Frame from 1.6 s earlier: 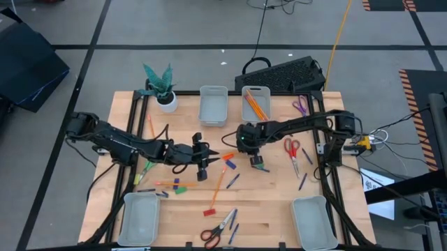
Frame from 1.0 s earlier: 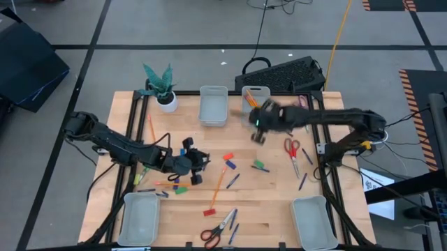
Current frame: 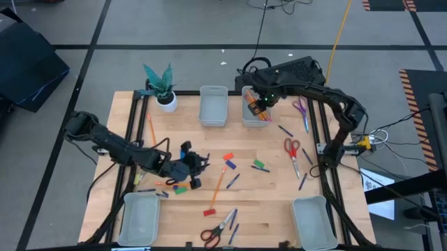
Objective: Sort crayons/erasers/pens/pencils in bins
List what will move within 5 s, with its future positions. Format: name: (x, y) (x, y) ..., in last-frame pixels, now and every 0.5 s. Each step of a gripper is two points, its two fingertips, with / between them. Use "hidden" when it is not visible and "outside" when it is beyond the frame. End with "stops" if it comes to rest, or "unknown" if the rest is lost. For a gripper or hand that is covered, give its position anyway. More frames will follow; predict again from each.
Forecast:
orange pencil: (218, 188) (218, 188) (218, 188) (218, 188) (219, 180) (241, 132) (262, 107) stops
robot's left gripper: (209, 161)/(210, 165) (209, 164)/(210, 168) (204, 167)/(204, 172) stops
robot's right gripper: (258, 110)/(262, 107) (231, 172)/(229, 165) (222, 181)/(218, 175) (224, 179)/(221, 176) (225, 178)/(225, 177) (252, 127)/(252, 126) (270, 109)/(270, 108) (263, 106)/(266, 105) (243, 143)/(245, 137) (235, 184)/(234, 177) (231, 186)/(228, 181)

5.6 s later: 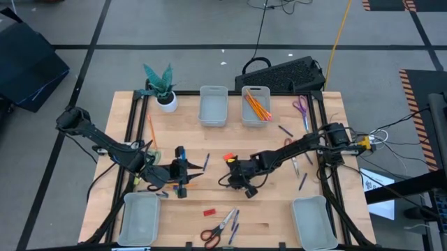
robot's right gripper: (234, 183)/(233, 183) (245, 200)/(244, 198) (290, 210)/(290, 209) (310, 217)/(311, 216) (302, 224)/(305, 219) (271, 185)/(272, 178) (264, 173)/(265, 168) (264, 172)/(265, 171) (266, 182)/(266, 181) (313, 226)/(313, 226) (314, 219)/(317, 217)

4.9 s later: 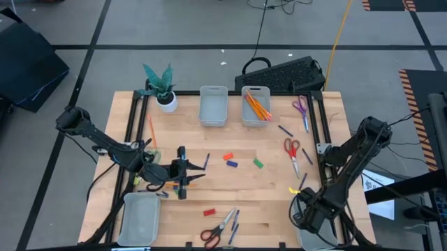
blue crayon: (286, 131) (286, 131) (286, 131) hidden hidden hidden hidden hidden hidden (306, 232) (306, 232)
robot's right gripper: (315, 219)/(316, 218) (307, 202)/(313, 199) (291, 141)/(297, 137) (282, 130)/(286, 126) (282, 134)/(285, 131) (285, 133)/(285, 133) (290, 136)/(291, 135) (301, 212)/(302, 212) (311, 230)/(313, 228) (298, 189)/(303, 186) (307, 174)/(313, 173)

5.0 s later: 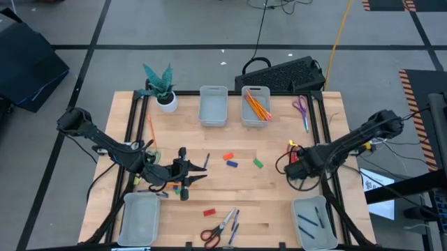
blue crayon: (302, 181) hidden hidden hidden hidden hidden hidden (310, 217) stops
robot's right gripper: (307, 174)/(313, 173) (298, 174)/(304, 175) (303, 180)/(309, 181) (302, 181)/(306, 182) (298, 168)/(299, 168) (292, 203)/(294, 202) (309, 241)/(310, 241) (307, 224)/(314, 223) (292, 160)/(298, 157) (306, 154)/(310, 151) (308, 155)/(314, 150)

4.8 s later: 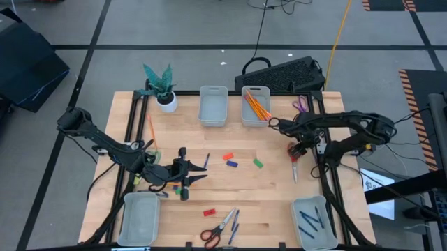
robot's right gripper: (307, 152)/(313, 147) (311, 154)/(317, 150) (312, 157)/(317, 153) (305, 159)/(311, 155) (305, 160)/(310, 156) (307, 159)/(310, 157) (308, 158)/(310, 157) (309, 156)/(310, 155) (289, 154)/(290, 154) (298, 212)/(299, 211) (306, 216)/(308, 214)

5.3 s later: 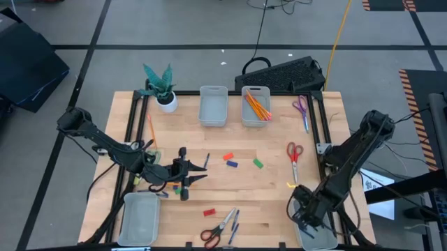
blue crayon: (206, 162) (206, 162) (206, 162) (206, 162) hidden hidden (212, 156) (227, 162) stops
robot's left gripper: (208, 170)/(208, 176) (208, 172)/(208, 177) (197, 169)/(199, 179) (203, 154)/(208, 160) (203, 160)/(209, 164) (201, 164)/(202, 165) (208, 158)/(208, 159) (233, 161)/(233, 161) stops
robot's right gripper: (304, 218)/(308, 214) (269, 185)/(270, 179) (242, 178)/(241, 169) (228, 177)/(227, 168) (228, 176)/(227, 168) (231, 173)/(230, 164) (238, 170)/(237, 161) (235, 175)/(234, 166) (234, 166)/(233, 156) (231, 167)/(230, 156) (228, 163)/(228, 162)

